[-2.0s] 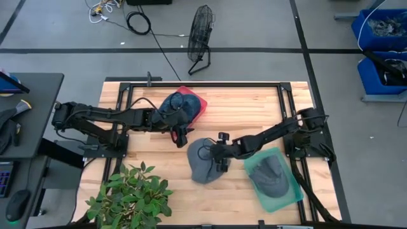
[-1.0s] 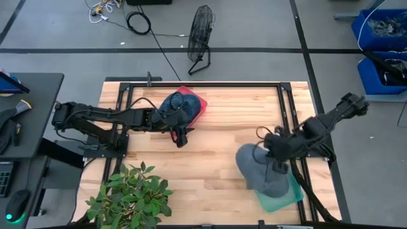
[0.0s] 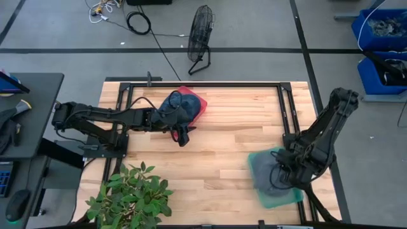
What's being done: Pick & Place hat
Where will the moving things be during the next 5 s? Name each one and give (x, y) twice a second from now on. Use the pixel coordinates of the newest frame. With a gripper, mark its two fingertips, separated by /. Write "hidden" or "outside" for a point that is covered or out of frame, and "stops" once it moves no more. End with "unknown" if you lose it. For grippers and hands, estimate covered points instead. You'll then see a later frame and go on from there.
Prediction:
light gray cap: (274, 174) (274, 187) stops
green plastic tray: (275, 178) (275, 187) stops
robot's left gripper: (194, 120)/(196, 127) (194, 120)/(196, 127) (191, 116)/(193, 123) (166, 103)/(168, 111) (158, 106)/(160, 114) (169, 109)/(169, 116) (175, 101)/(175, 108) (169, 106)/(169, 113) (163, 105)/(163, 112) (165, 113)/(164, 119) (167, 117)/(166, 124)
robot's right gripper: (281, 167)/(281, 167) (282, 183)/(283, 179) (277, 169)/(278, 162) (276, 130)/(277, 124) (277, 121)/(277, 118) (269, 128)/(269, 125) (258, 126)/(259, 123) (253, 125)/(253, 122) (252, 124)/(253, 122) stops

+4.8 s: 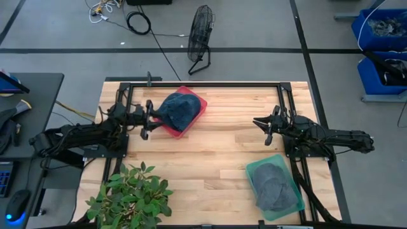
robot's left gripper: (166, 116)/(165, 122) (167, 117)/(166, 124) (162, 116)/(161, 123) (150, 127)/(148, 135) (134, 133)/(131, 142) (148, 136)/(145, 144) (143, 150)/(137, 157) stops

